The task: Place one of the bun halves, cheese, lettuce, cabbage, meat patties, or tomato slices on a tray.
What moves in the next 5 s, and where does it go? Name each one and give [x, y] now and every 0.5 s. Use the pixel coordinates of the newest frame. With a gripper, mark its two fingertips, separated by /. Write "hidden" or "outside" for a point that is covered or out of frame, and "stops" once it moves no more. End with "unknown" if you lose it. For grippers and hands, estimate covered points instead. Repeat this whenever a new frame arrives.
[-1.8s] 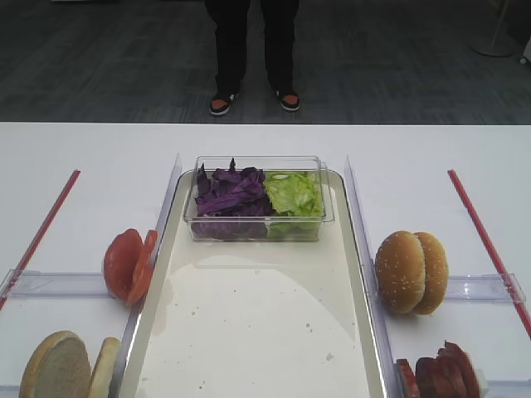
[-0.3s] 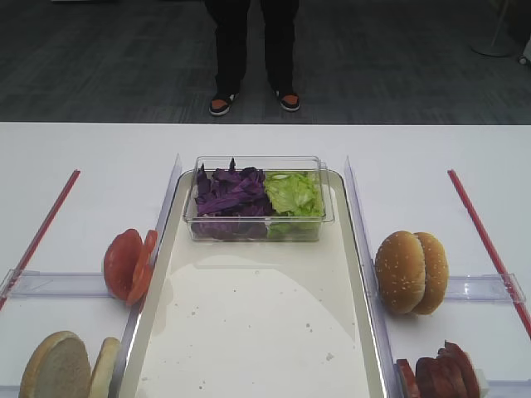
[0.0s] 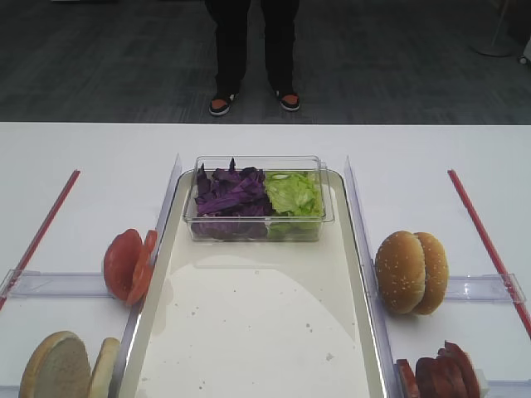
robot's left gripper: outside outside outside outside outside outside outside/[12, 311] outside/[47, 343] [22, 330]/[79, 336] [53, 362]/[109, 370] [77, 366]/[130, 373]

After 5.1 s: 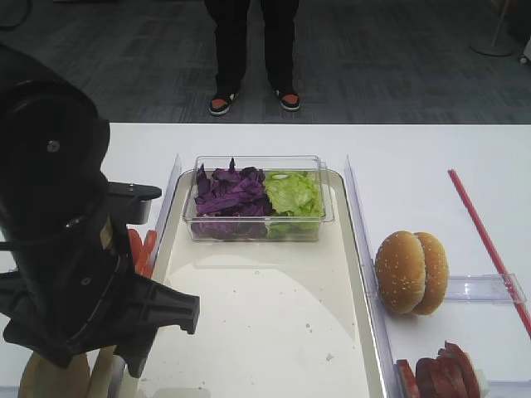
pale bun half: [102, 374] [102, 374] [102, 375] [98, 380] [89, 384] [100, 370] [140, 324] [138, 304] [160, 284] [190, 269] [215, 263]
robot's left gripper: [76, 363]/[129, 369] [78, 366]/[127, 374] [78, 372]/[121, 381] [84, 375]/[112, 381] [89, 380]/[100, 383] [103, 356]/[111, 358] [135, 303]/[142, 304] [128, 285]/[136, 286] [153, 272]/[160, 272] [178, 248]/[184, 247] [198, 247]/[203, 244]

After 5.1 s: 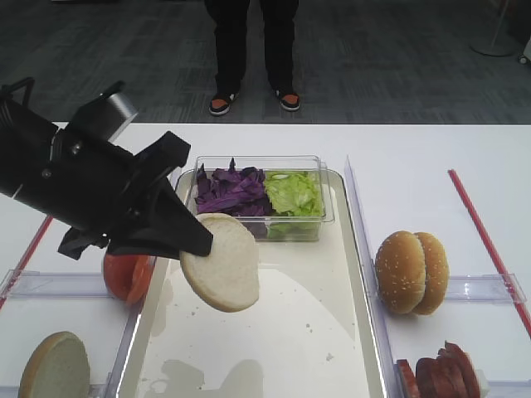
pale bun half: [220, 262] [251, 264] [270, 285] [269, 297] [272, 313] [271, 318] [270, 323] [269, 327] [265, 330] stops
robot's left gripper: [204, 250]/[208, 247] [231, 256]/[235, 252] [254, 277]/[257, 273] [255, 293]/[259, 289] [257, 303]/[260, 300] [257, 303]/[261, 300] [248, 317]/[276, 290] [245, 321]/[276, 293] [216, 311]/[253, 290] [188, 312]/[229, 295] [144, 261]/[188, 255]

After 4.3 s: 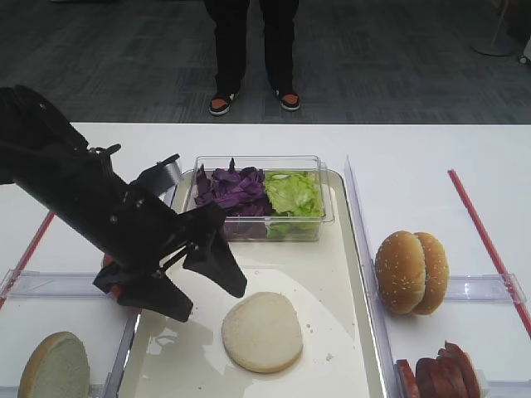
robot's left gripper: [199, 314]/[238, 295] [165, 297]/[208, 286] [101, 236]/[147, 238] [66, 220]/[114, 225] [18, 203]/[67, 203] outside/[28, 221] outside outside outside outside outside

